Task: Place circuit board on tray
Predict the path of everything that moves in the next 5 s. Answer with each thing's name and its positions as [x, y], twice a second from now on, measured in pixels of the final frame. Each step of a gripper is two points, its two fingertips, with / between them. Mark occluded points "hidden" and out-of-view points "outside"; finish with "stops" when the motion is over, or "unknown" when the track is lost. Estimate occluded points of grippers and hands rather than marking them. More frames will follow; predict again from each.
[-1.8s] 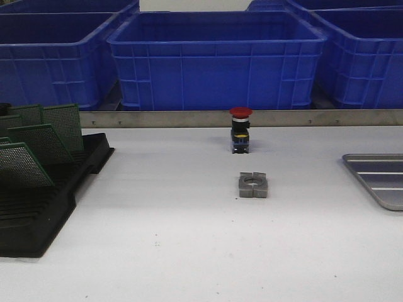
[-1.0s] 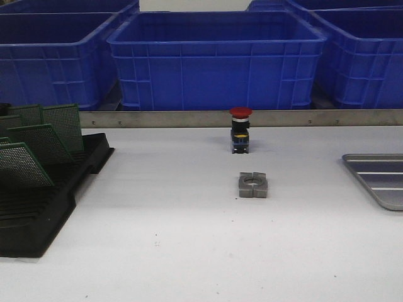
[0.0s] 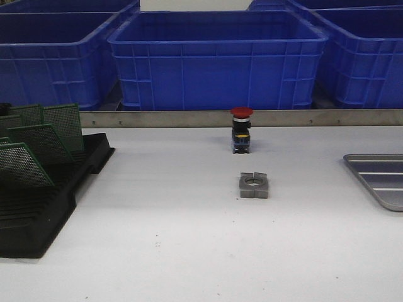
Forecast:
green perforated circuit board: [14, 166] [14, 166] [14, 166] [14, 166] [15, 163] [35, 148] [132, 126] [213, 112] [215, 110] stops
robot's left gripper: outside outside [18, 106]/outside [56, 160]/[42, 188] [56, 172]/[55, 174] [58, 142]/[57, 143] [178, 109]/[178, 109] [259, 80]/[259, 81] stops
robot's right gripper: outside outside outside outside outside outside outside outside outside outside [350, 148]/[378, 124]

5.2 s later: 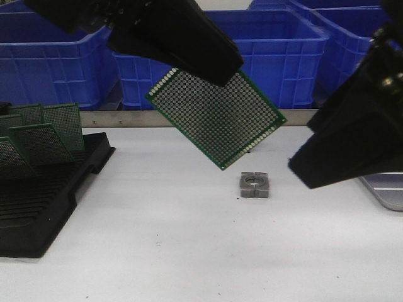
green perforated circuit board: [216, 108] [216, 108] [218, 115] [330, 106] [393, 140] [399, 159] [394, 170] [392, 175] stops
robot's left gripper: [261, 77]/[261, 78] [261, 77]/[261, 78] [259, 70]/[263, 87] [255, 62]/[263, 84] [257, 57]/[267, 77] [257, 56]/[267, 77] [219, 55]/[226, 72] [83, 101]/[73, 128] [29, 128]/[12, 156] [30, 140]/[16, 167] [38, 149]/[29, 174]
robot's right gripper: [286, 187]/[308, 152] [214, 155]/[235, 132] [223, 158]/[224, 157] [328, 155]/[329, 155] outside outside outside outside outside stops

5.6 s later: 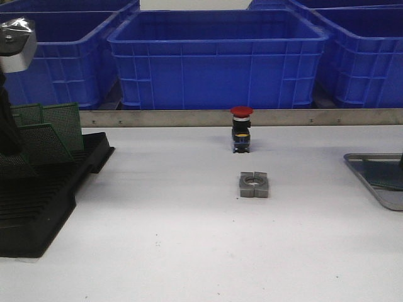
green perforated circuit board: [3, 159] [4, 157] [5, 156] [20, 143] [62, 132] [109, 123] [146, 116] [196, 117] [245, 119] [306, 124] [392, 146]
robot's left gripper: [39, 161]/[39, 163] [40, 160]/[39, 161] [40, 153]/[40, 154] [48, 142]/[48, 142] [139, 125]/[139, 126] [179, 92]/[179, 92] [179, 94]/[179, 94] [179, 93]/[179, 98] [179, 86]/[179, 107] stops
robot's right gripper: outside outside outside outside [338, 130]/[364, 128] [238, 163]/[247, 142] [145, 148]/[163, 127] [152, 143]/[152, 142] [181, 155]/[182, 155] [317, 145]/[318, 145] outside

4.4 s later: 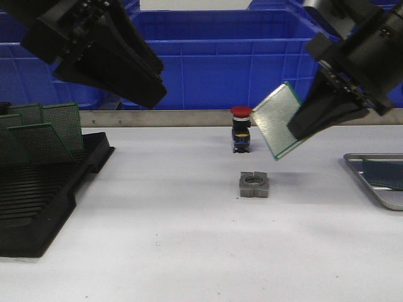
green perforated circuit board: [285, 120] [390, 138] [399, 179] stops
robot's left gripper: [179, 85]/[180, 106] [179, 84]/[180, 105] [179, 84]/[180, 104] [173, 79]/[174, 85] [53, 5]/[53, 5] outside outside stops
robot's right gripper: [290, 143]/[290, 143] [402, 160]/[402, 161] outside outside outside outside outside outside stops

